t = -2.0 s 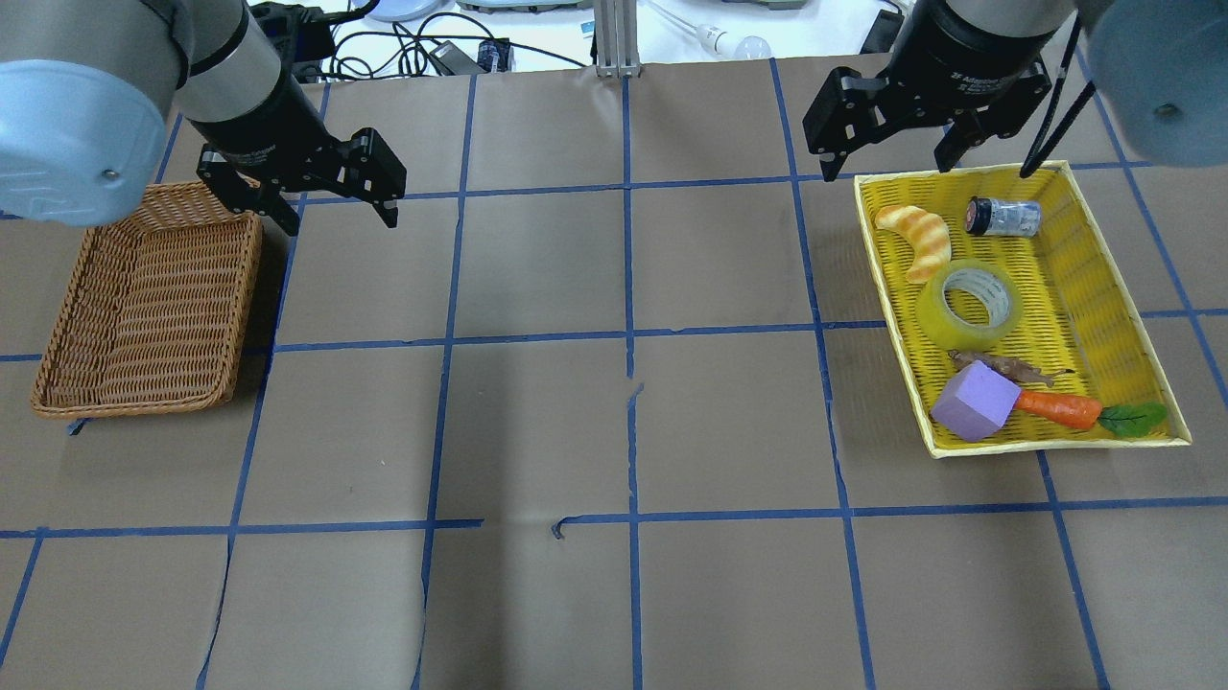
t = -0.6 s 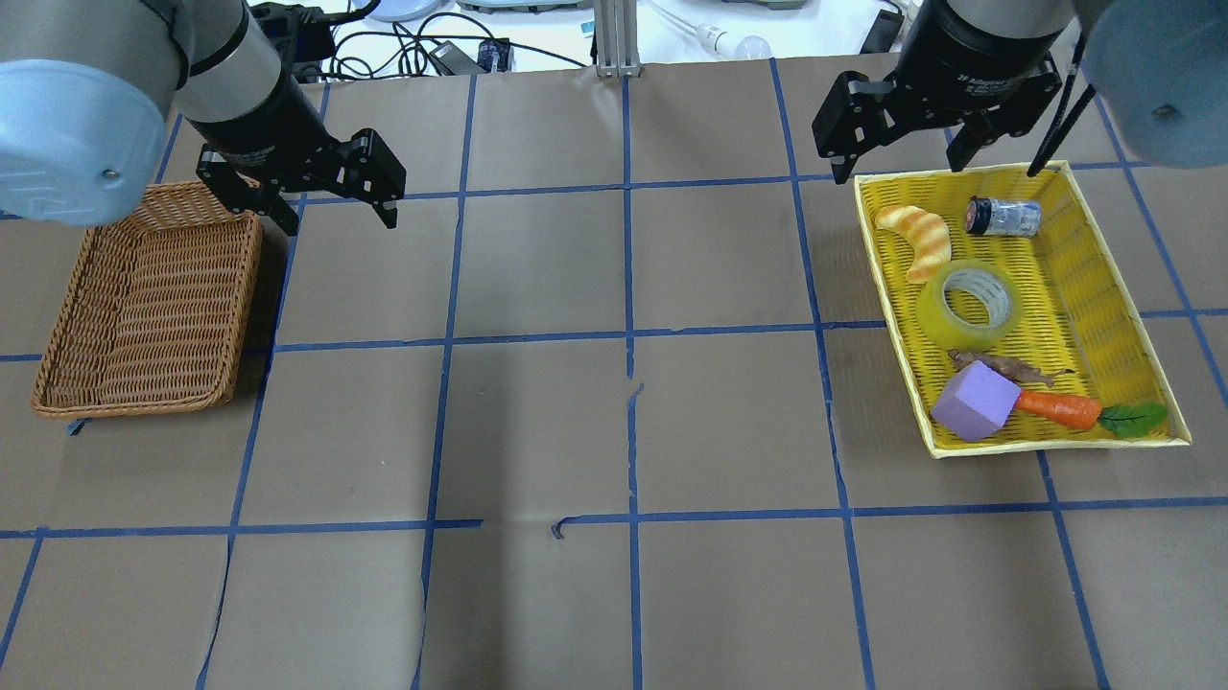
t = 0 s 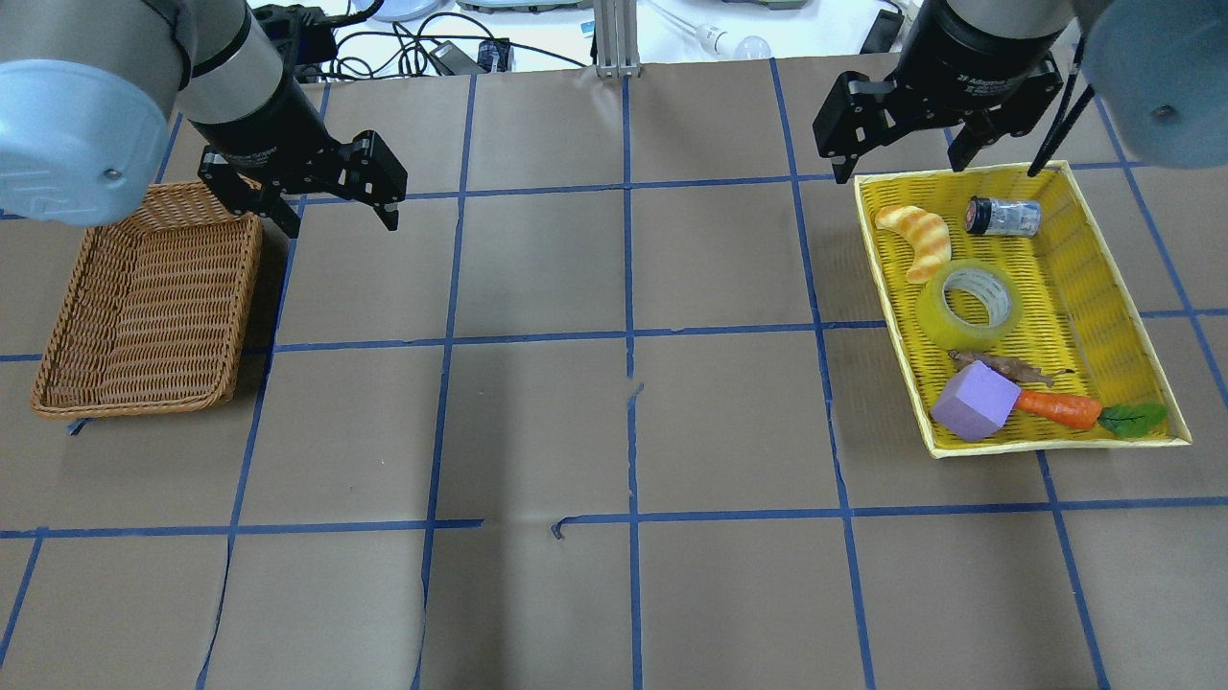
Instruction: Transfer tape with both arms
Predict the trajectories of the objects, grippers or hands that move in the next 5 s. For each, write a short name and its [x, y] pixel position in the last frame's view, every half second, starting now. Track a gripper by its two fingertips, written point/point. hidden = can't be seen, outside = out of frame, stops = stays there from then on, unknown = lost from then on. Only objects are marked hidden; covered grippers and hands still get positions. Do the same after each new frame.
yellow tape roll: [967, 305] [967, 305] [967, 305] [967, 305] [967, 305] [967, 305] [967, 305] [972, 302] [996, 268] [878, 225] [768, 237]
robot's right gripper: [843, 173]/[949, 163] [843, 173]/[949, 163] [845, 173]/[951, 163] [900, 161]/[1004, 157] [1015, 191]/[1101, 190] [988, 258]/[1058, 258] [977, 292]/[1032, 292] [1002, 304]/[1017, 303] [1026, 266]/[1042, 265] [930, 215]/[947, 213] [743, 255]/[759, 255]

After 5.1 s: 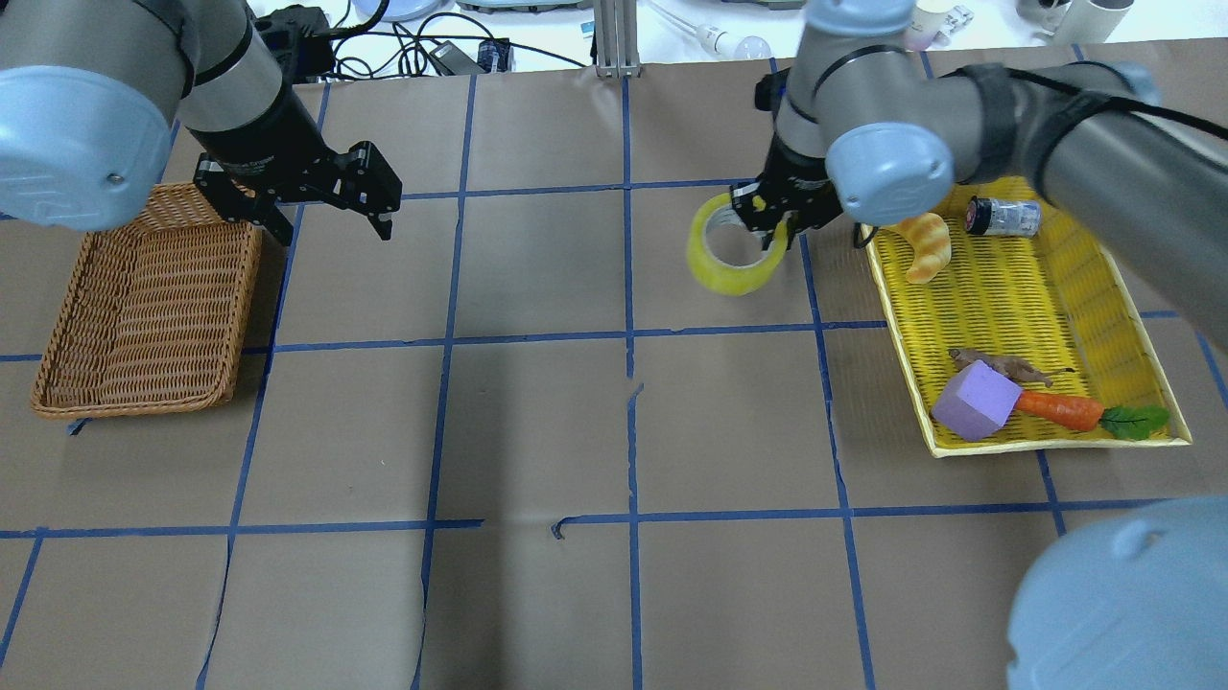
yellow tape roll: [737, 243] [629, 315] stops
robot's left gripper: [294, 238]/[384, 231] [294, 238]/[384, 231] [296, 241]/[386, 234] [310, 241]/[399, 231] [364, 259]/[452, 246] [448, 279]/[530, 269] [516, 299]/[590, 288] [537, 299]/[604, 288] [546, 303]/[610, 292] [553, 315]/[614, 302] [575, 322]/[601, 318]
robot's right gripper: [704, 277]/[720, 277] [660, 313]/[675, 313] [649, 297]/[689, 295] [678, 239]/[761, 236] [779, 214]/[879, 204] [852, 192]/[963, 184] [840, 191]/[950, 187] stops

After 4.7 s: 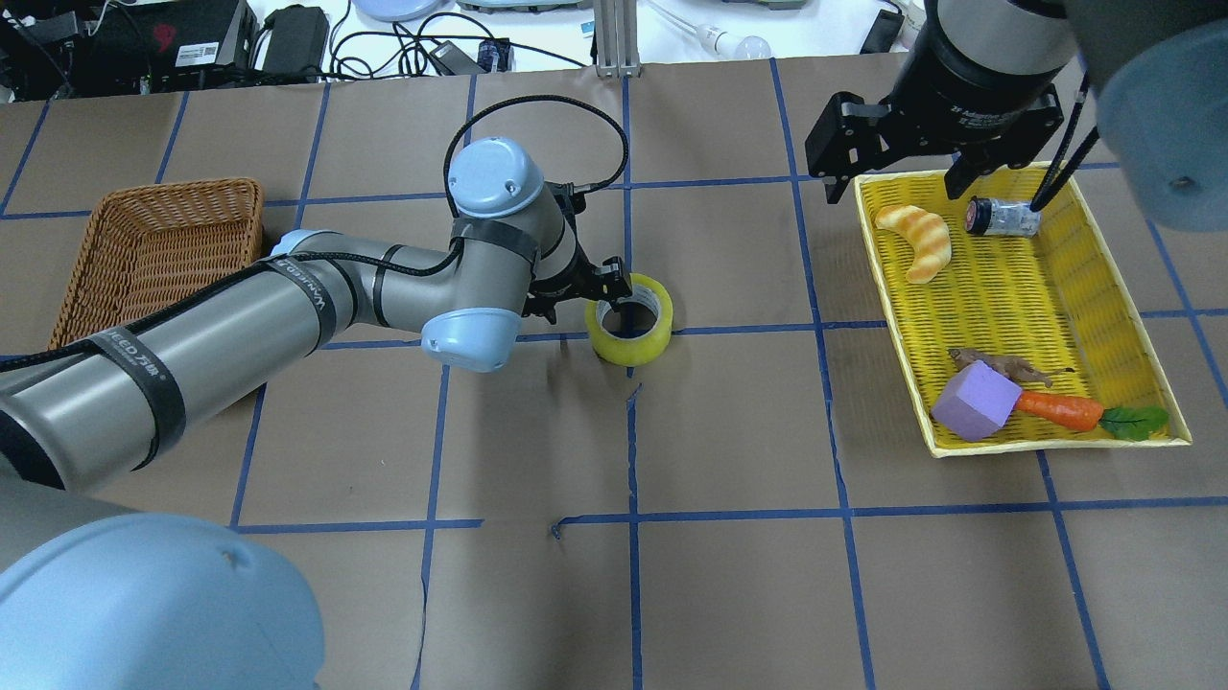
yellow tape roll: [629, 318] [619, 318] [544, 300] [450, 281] [309, 273] [184, 284] [152, 308] [165, 316] stops
robot's left gripper: [560, 319]/[615, 308] [578, 324]/[593, 322] [522, 307]/[538, 306] [414, 281]/[430, 280] [275, 260]/[292, 259] [126, 289]/[143, 290] [107, 304]/[123, 305] [114, 303]/[142, 306] [89, 249]/[160, 259] [171, 223]/[248, 221] [223, 215]/[308, 209]

